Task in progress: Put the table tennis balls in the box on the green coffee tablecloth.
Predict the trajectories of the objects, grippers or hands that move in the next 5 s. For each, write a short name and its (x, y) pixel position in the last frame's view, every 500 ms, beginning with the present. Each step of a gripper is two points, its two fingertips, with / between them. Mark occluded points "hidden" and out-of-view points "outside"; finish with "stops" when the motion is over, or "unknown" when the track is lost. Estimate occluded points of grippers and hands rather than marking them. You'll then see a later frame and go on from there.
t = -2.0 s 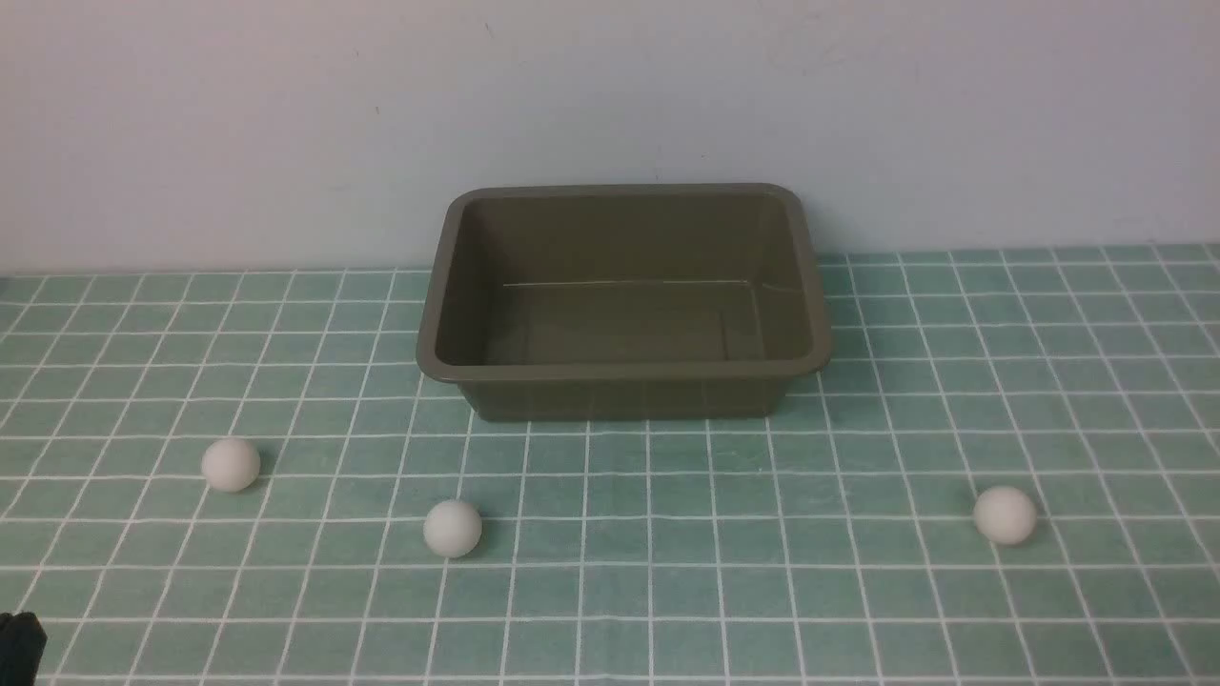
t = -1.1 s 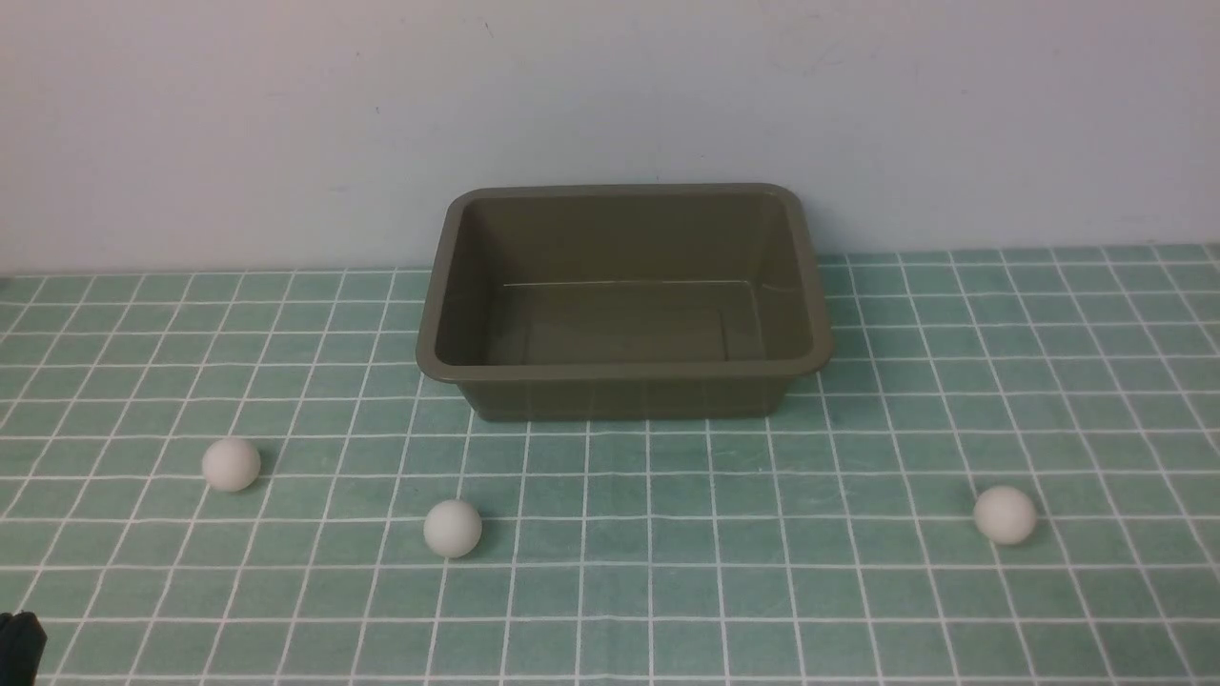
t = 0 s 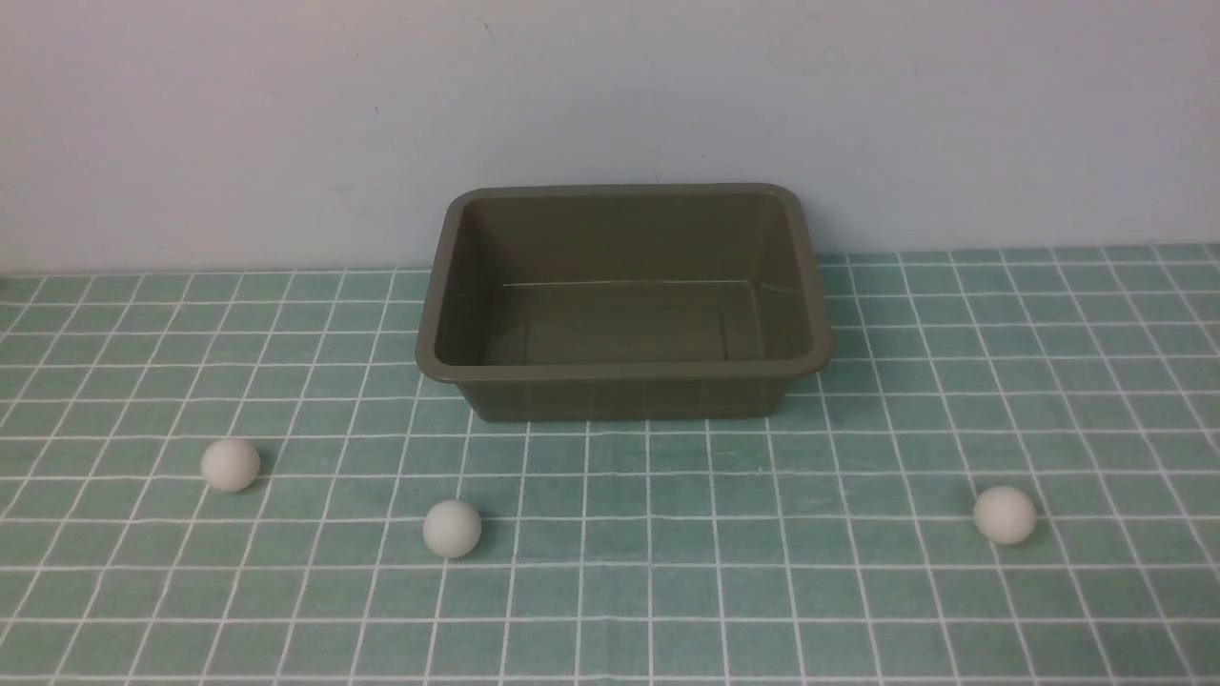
white table tennis ball: (231, 463) (231, 463) (231, 463) (231, 463) (231, 463) (231, 463) (231, 463) (232, 457) (253, 384) (311, 198) hidden
robot's left gripper: outside outside (175, 356)/(175, 356) (151, 392)/(151, 392) (161, 442)/(219, 438) (189, 452)/(268, 443) (220, 484)/(288, 474) (236, 448)/(281, 441) (341, 218)/(380, 205) (601, 286)/(638, 300) (601, 285)/(645, 305)

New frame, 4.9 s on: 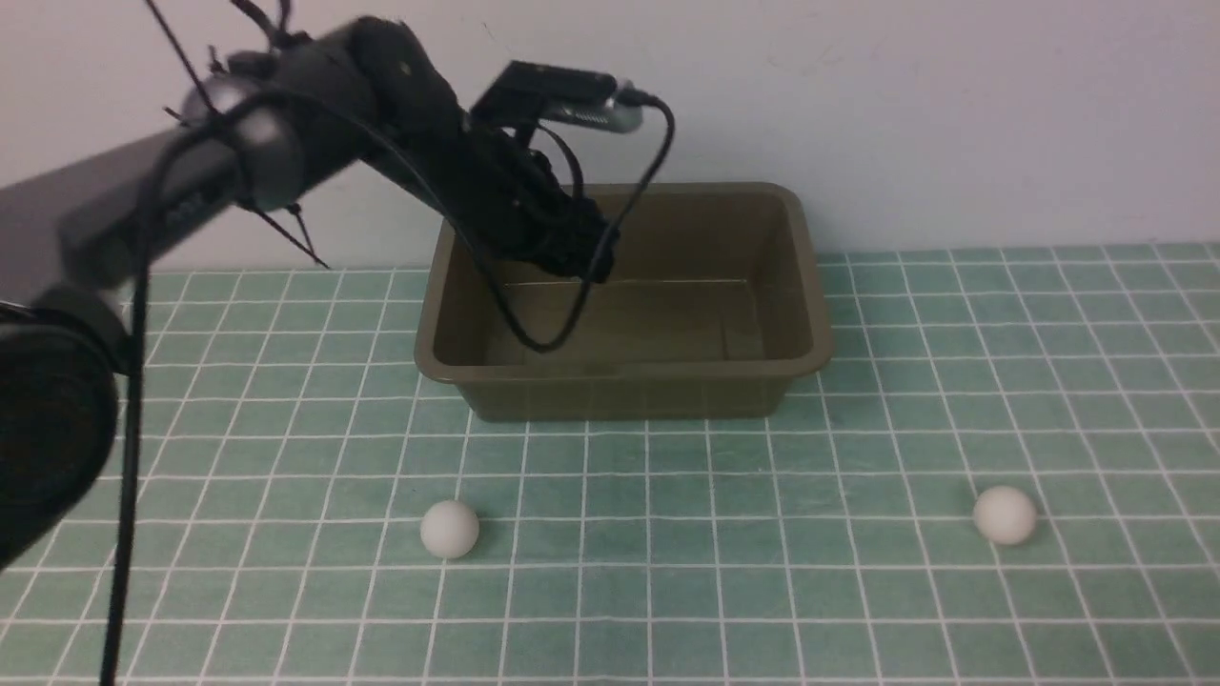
white table tennis ball: hidden (615, 343) (621, 343) (620, 343) (620, 343) (620, 343) (620, 343) (620, 343) (620, 343) (620, 343) (652, 347)
white table tennis ball: (452, 528) (452, 528) (452, 528) (452, 528) (451, 528) (447, 528) (443, 515) hidden hidden hidden (517, 343)
robot's left gripper: (611, 293)/(655, 311) (416, 182)/(475, 201) (358, 470)/(416, 495) (431, 486)/(481, 513) (439, 543)/(485, 568) (433, 513)/(472, 533) (493, 315)/(535, 333) (547, 183)/(589, 198) (567, 290)/(605, 303) (561, 289)/(615, 305) (461, 154)/(488, 170)

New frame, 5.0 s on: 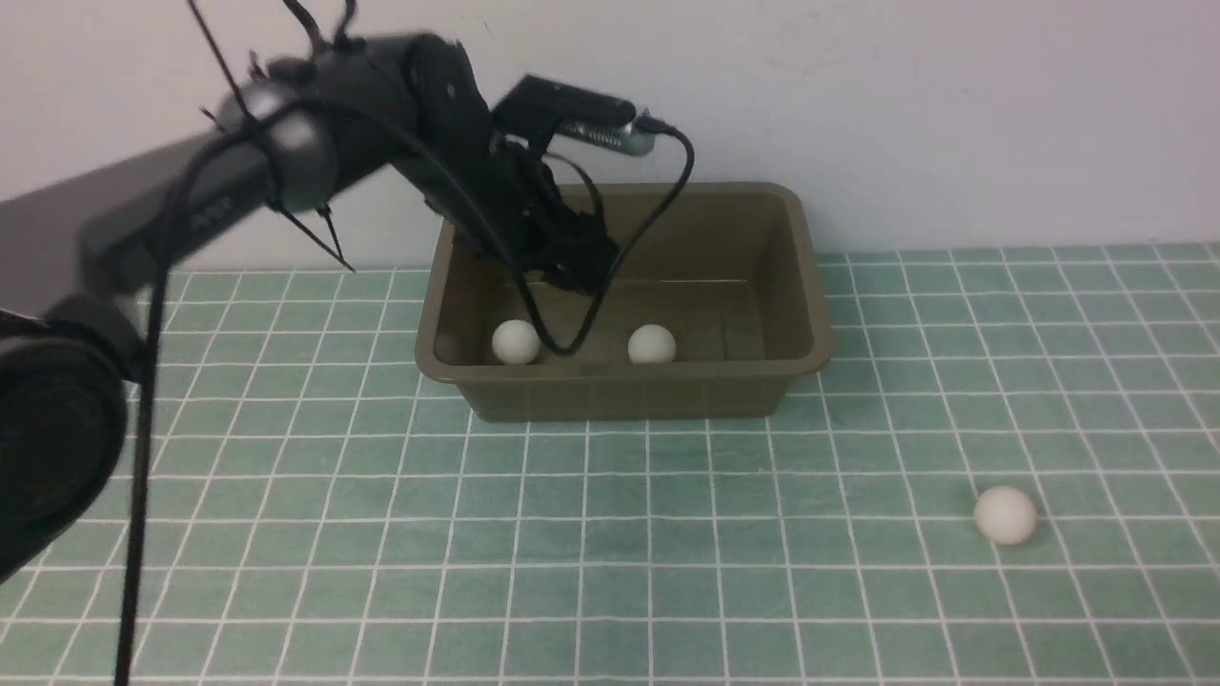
white table tennis ball: (652, 347) (671, 353) (661, 351) (642, 350) (623, 349) (612, 349) stops
white table tennis ball: (1005, 514) (1005, 514) (1005, 514) (1005, 514) (1005, 514) (1005, 514) (1005, 514) (1005, 514) (1009, 515) (1013, 516) (960, 471)
robot's left gripper: (461, 154)/(488, 170) outside outside (32, 266)/(32, 266) outside outside outside outside outside outside outside
robot's right gripper: outside outside outside outside outside (1178, 357)/(1179, 357) (1061, 429)/(1064, 429) (1029, 439)/(1077, 428) (982, 487)/(1048, 467) (978, 532)/(1033, 513) (992, 470)/(1044, 452)

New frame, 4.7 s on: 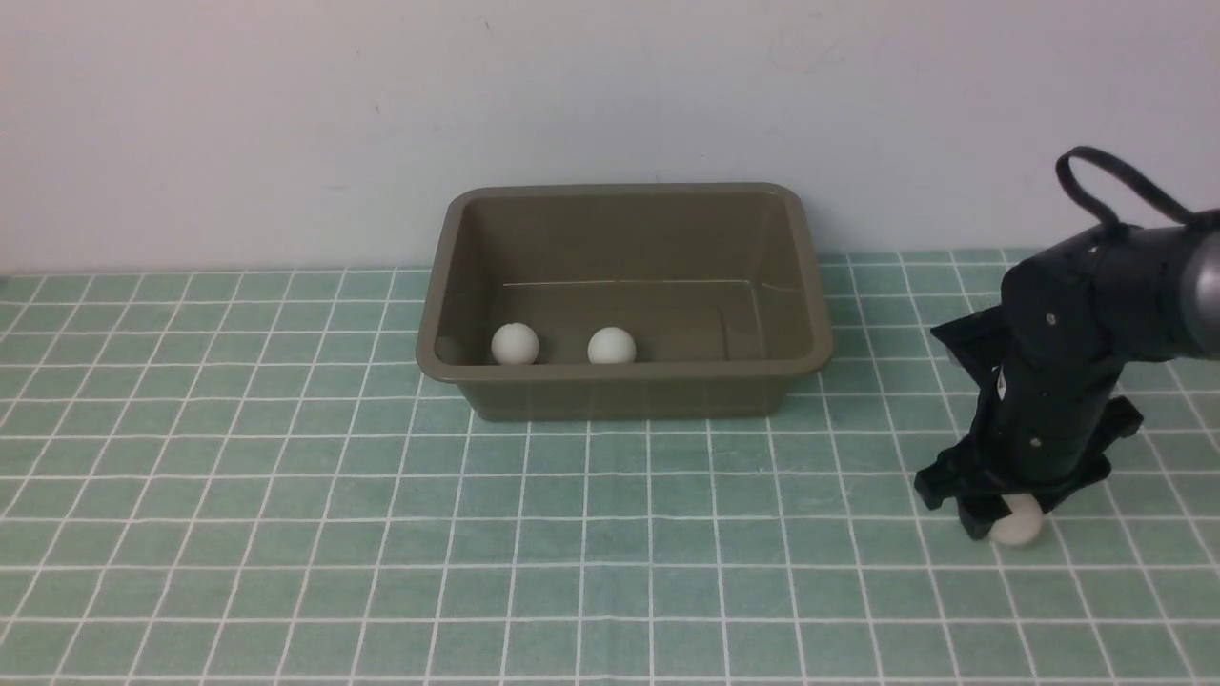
white table tennis ball: (1014, 516) (924, 441) (834, 365) (762, 305) hidden hidden hidden hidden hidden hidden hidden
robot's left gripper: outside outside outside outside outside outside outside outside outside outside (36, 682)/(36, 682)
robot's right gripper: (986, 532)/(1037, 515) (962, 368)/(1016, 354) (791, 231)/(837, 232) (717, 303)/(757, 302) (705, 287)/(752, 282) (1034, 37)/(1035, 37) outside outside stops

